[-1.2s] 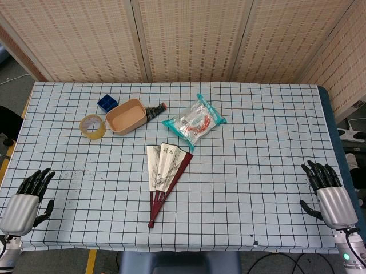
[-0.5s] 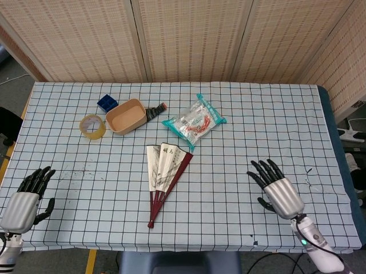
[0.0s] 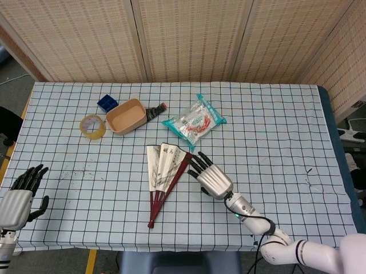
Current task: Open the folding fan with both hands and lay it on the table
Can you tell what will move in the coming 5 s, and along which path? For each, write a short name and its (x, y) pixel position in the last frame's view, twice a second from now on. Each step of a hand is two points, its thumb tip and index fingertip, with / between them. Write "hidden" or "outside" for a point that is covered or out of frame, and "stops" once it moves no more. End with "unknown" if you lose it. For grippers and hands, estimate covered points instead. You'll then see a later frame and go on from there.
folding paper fan: (165, 174) (165, 174) (165, 174) (163, 174) (160, 174) (151, 169) (139, 165) (139, 161) (146, 155) (145, 152) (139, 161)
left robot hand: (46, 196)/(47, 168) (46, 196)/(47, 168) (47, 197)/(49, 169) (47, 197)/(50, 171) (55, 195)/(61, 180) (91, 191)/(97, 177) (118, 176)/(121, 162) (115, 168)/(117, 159) (101, 163)/(104, 152) (90, 159)/(93, 150) (88, 166)/(91, 156)
right robot hand: (202, 188)/(188, 171) (188, 187)/(175, 171) (175, 189)/(163, 175) (169, 186)/(162, 174) (165, 182)/(161, 176) (156, 169)/(155, 164) (145, 166)/(144, 161) (147, 162)/(146, 157) (160, 155)/(160, 149) (175, 152)/(174, 147) (188, 167)/(186, 161)

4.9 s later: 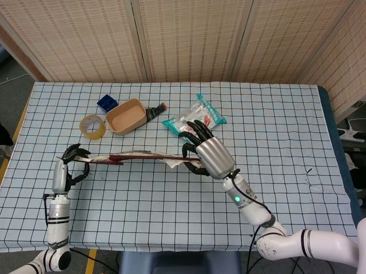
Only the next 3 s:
folding paper fan: (138, 159) (141, 172) (131, 182) (124, 191) (100, 189) (91, 187) (95, 187)
left robot hand: (87, 163)/(90, 154) (94, 179)/(97, 164) (93, 195)/(90, 162) (87, 211)/(97, 183) (65, 207)/(72, 177) (48, 202)/(54, 176) (69, 208)/(75, 180)
right robot hand: (185, 163)/(184, 156) (199, 186)/(192, 179) (206, 203)/(186, 182) (214, 208)/(193, 187) (223, 206)/(204, 183) (233, 207)/(215, 183) (249, 207)/(234, 181)

